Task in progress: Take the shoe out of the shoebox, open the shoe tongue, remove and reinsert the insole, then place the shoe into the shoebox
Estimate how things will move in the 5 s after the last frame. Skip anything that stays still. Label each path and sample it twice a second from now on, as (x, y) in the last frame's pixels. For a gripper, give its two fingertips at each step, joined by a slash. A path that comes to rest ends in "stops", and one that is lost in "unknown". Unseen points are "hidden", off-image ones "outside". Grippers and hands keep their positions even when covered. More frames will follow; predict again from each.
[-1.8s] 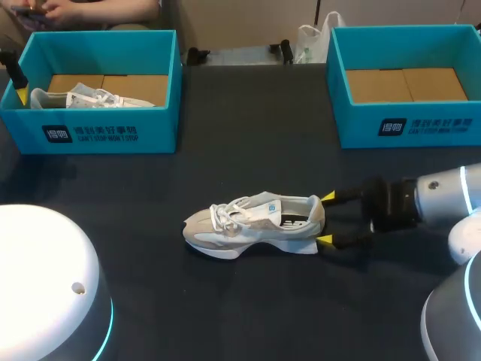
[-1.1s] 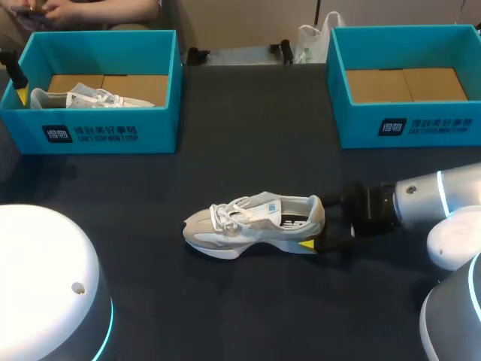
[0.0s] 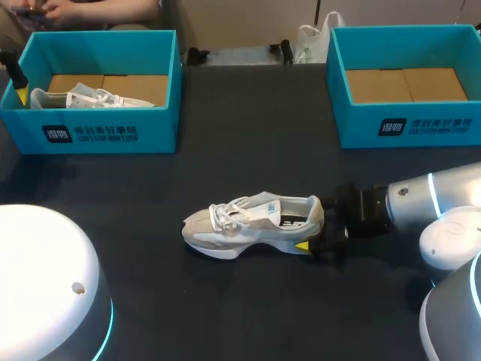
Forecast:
robot's left gripper: (23, 104)/outside (23, 103)/outside (54, 97)/(13, 116) (95, 93)/(62, 117) (132, 90)/(118, 120) (136, 84)/(136, 115) (135, 83)/(140, 114) (151, 88)/(177, 111) (173, 120)/(213, 130) (197, 149)/(240, 149) (215, 162)/(258, 164)

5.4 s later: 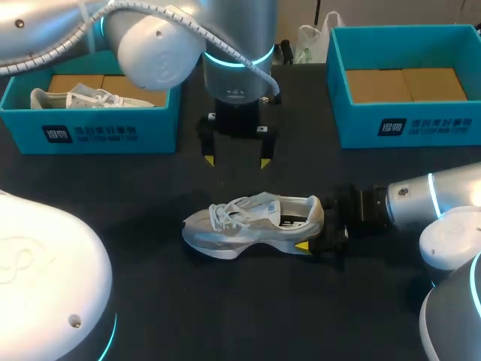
robot's left gripper: (216, 162)/(259, 164) (231, 180)/(275, 186) (246, 195)/(288, 203) (248, 203)/(288, 212) (242, 210)/(281, 220) (228, 208)/(266, 218) (223, 201)/(262, 209) (233, 201)/(253, 204) (231, 204)/(233, 204) (212, 212)/(213, 213) (184, 219)/(209, 220)

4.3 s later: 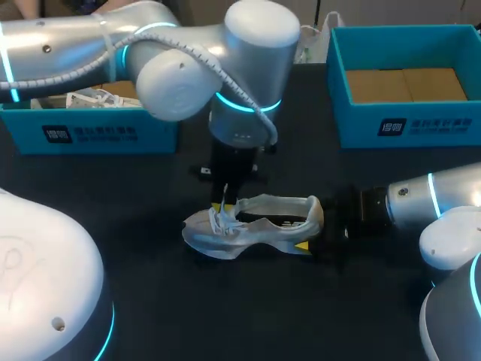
robot's left gripper: (220, 210)/(222, 210) (194, 216)/(211, 216) (176, 225)/(206, 224) (173, 222)/(214, 223) (183, 198)/(225, 205) (205, 172)/(243, 193) (229, 150)/(254, 181) (265, 158)/(268, 174) (278, 184)/(278, 185) (282, 197)/(282, 197) (283, 205)/(283, 206)

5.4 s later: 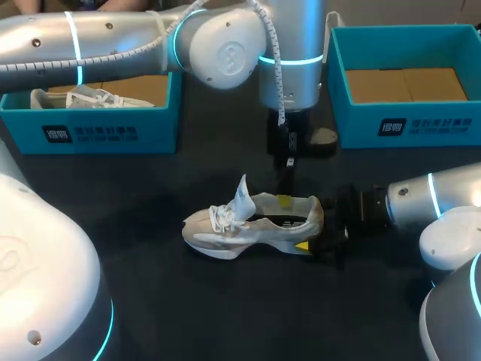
black and blue insole: (256, 229) (256, 229) (256, 229) (256, 229) (256, 229) (256, 229) (256, 229) (256, 227) (255, 224) (256, 219) (262, 214)
robot's left gripper: (285, 205)/(284, 205) (284, 210)/(284, 211) (280, 223)/(280, 223) (281, 231)/(281, 231) (277, 230)/(275, 238) (279, 227)/(276, 238) (277, 224)/(274, 239) (275, 231)/(275, 232) (268, 227)/(268, 228) (265, 219)/(265, 220) (273, 207)/(273, 208)

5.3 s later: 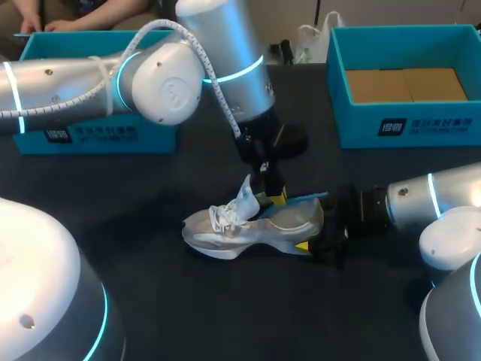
robot's left gripper: (282, 203)/(281, 204) (287, 205)/(285, 211) (288, 196)/(283, 219) (289, 193)/(283, 226) (288, 191)/(284, 230) (290, 198)/(289, 236) (295, 204)/(294, 227) (296, 205)/(297, 224) (295, 206)/(296, 224) (294, 204)/(296, 222) (295, 212)/(296, 215)

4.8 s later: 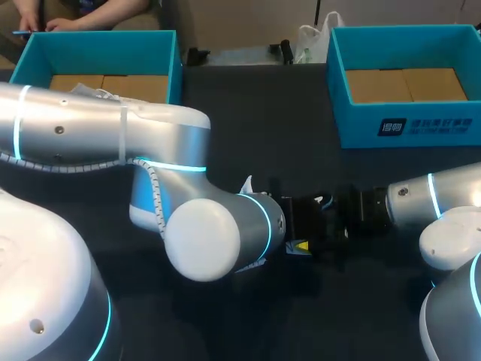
black and blue insole: (274, 214) (276, 212) (284, 211) (291, 209) (295, 206) (303, 200) (313, 189) (323, 171) (338, 155) (346, 138) (337, 126)
robot's left gripper: (295, 207)/(296, 220) (298, 215)/(298, 217) (301, 209)/(301, 212) (307, 204)/(307, 206) (306, 200)/(306, 202) (312, 198)/(311, 200) (327, 181)/(326, 183) (340, 163)/(340, 165) (360, 143)/(360, 145) (368, 116)/(368, 118) (346, 100)/(347, 101)

